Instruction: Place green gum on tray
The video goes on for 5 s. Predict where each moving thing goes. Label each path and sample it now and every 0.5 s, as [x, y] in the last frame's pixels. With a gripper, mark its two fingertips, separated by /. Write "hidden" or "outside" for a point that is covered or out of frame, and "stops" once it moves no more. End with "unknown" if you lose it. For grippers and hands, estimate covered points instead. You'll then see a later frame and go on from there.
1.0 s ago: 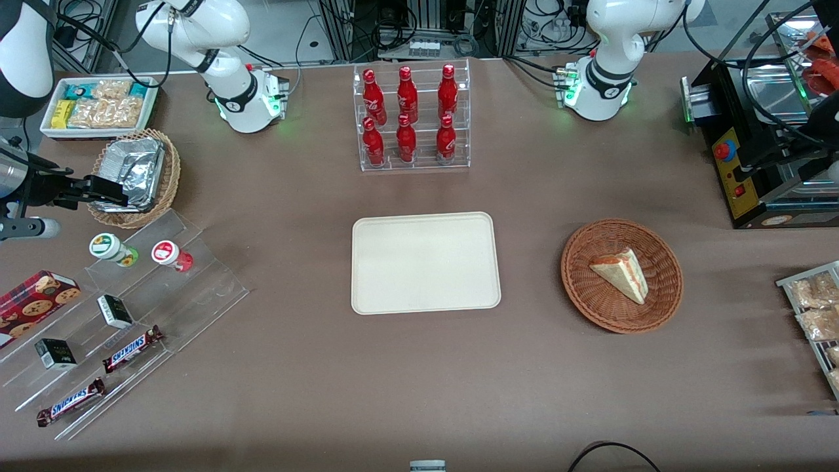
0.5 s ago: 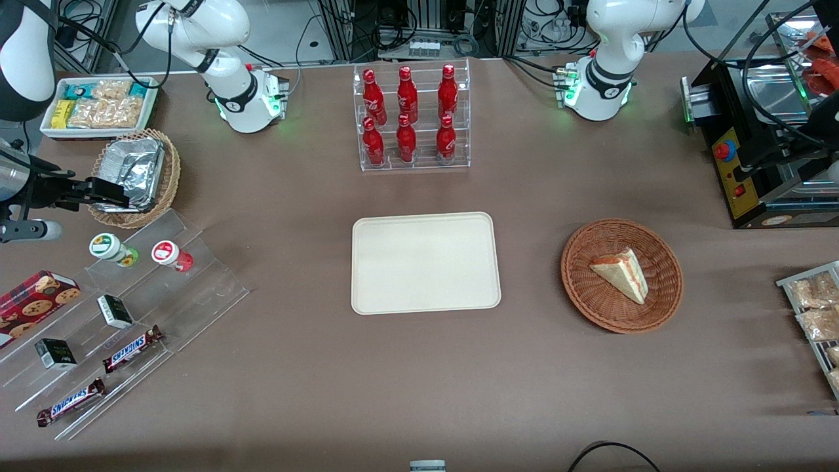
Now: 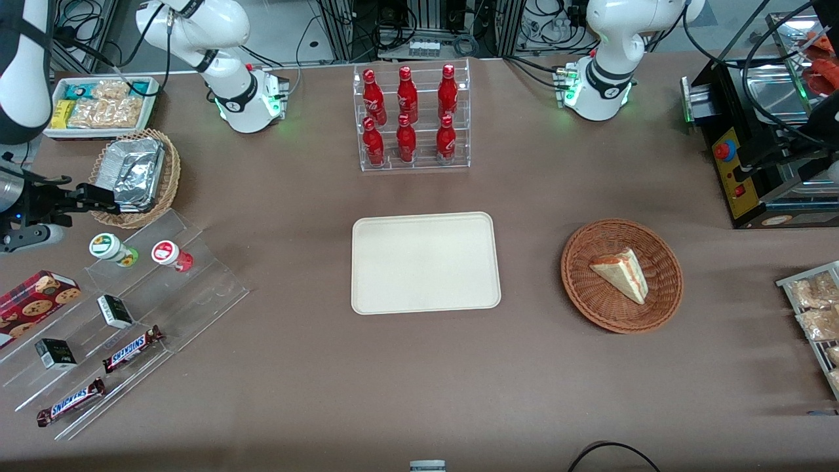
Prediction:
green gum bottle with white lid: [113, 249] [113, 249] [113, 249] [113, 249] [118, 249] [134, 248] [150, 247] [160, 246] hidden hidden hidden
gripper: [72, 222]/[117, 211] [61, 244]/[102, 224] [69, 250]/[107, 228] [81, 253]/[119, 231] [100, 252]/[122, 239] [92, 249]/[115, 236] [106, 248]/[129, 235] [170, 245]/[194, 234] [256, 240]/[280, 233] [339, 240]/[362, 237] [382, 241]/[405, 241]

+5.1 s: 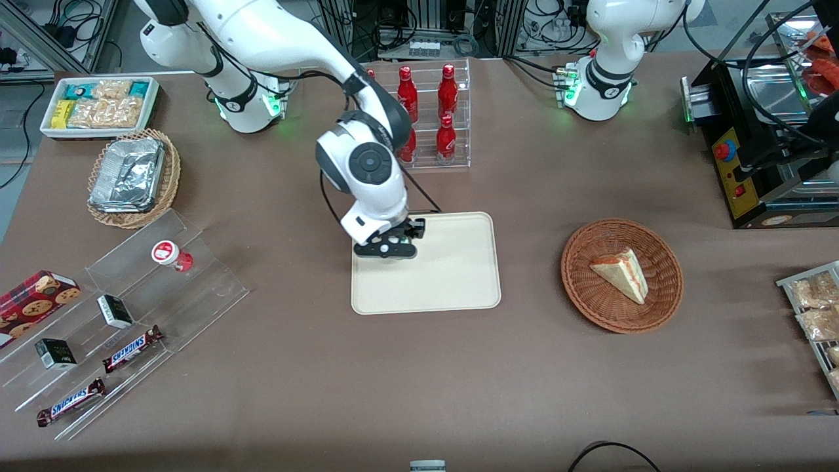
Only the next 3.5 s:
gripper: [387, 241]/[410, 241] [408, 246]/[429, 248] [406, 250]/[432, 252] [401, 251]/[435, 252] [399, 254]/[434, 253] [374, 245]/[411, 241] [320, 257]/[360, 248] [234, 273]/[276, 265]

